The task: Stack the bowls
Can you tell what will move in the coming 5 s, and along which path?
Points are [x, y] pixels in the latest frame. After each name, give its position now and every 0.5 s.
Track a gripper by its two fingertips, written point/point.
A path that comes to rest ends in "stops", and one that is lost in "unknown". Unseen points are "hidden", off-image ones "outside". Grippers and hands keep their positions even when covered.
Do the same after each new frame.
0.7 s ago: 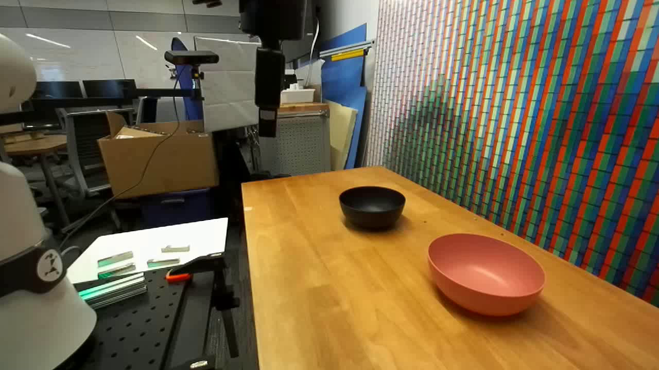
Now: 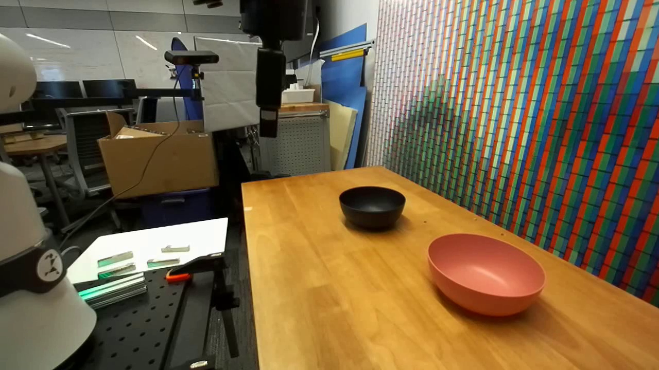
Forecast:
pink bowl: [486, 273] [486, 273] [486, 273] [486, 273] [480, 271] [469, 267] [457, 262] [468, 260] [459, 227] [418, 185] [381, 174]
gripper: [269, 137]/[271, 119] [377, 103]/[357, 97] [467, 138]/[431, 135] [461, 214]/[427, 205] [442, 247]/[410, 239] [438, 265]/[408, 261] [427, 264]/[416, 264] [432, 264]/[428, 264] [429, 223]/[426, 223] [385, 181]/[382, 181] [355, 170]/[352, 170]

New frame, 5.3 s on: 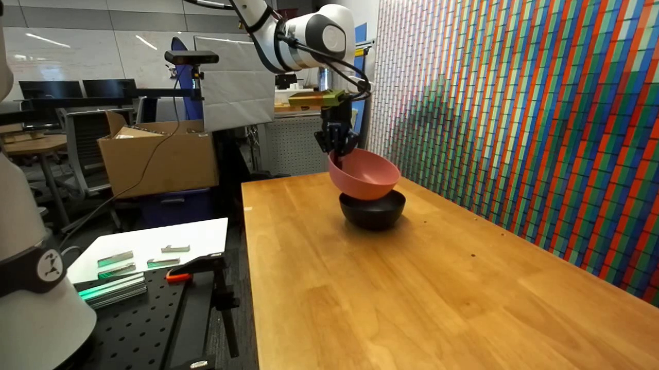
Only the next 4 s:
pink bowl: [364, 174] [368, 170] [374, 173] [373, 195] stops
gripper: [339, 170]/[336, 170] [342, 166]/[339, 166] [349, 164]/[344, 163] [359, 161]/[338, 160] [379, 164]/[351, 160] [434, 137]/[400, 133] [459, 77]/[421, 81] [457, 61]/[418, 68] [456, 61]/[418, 68]

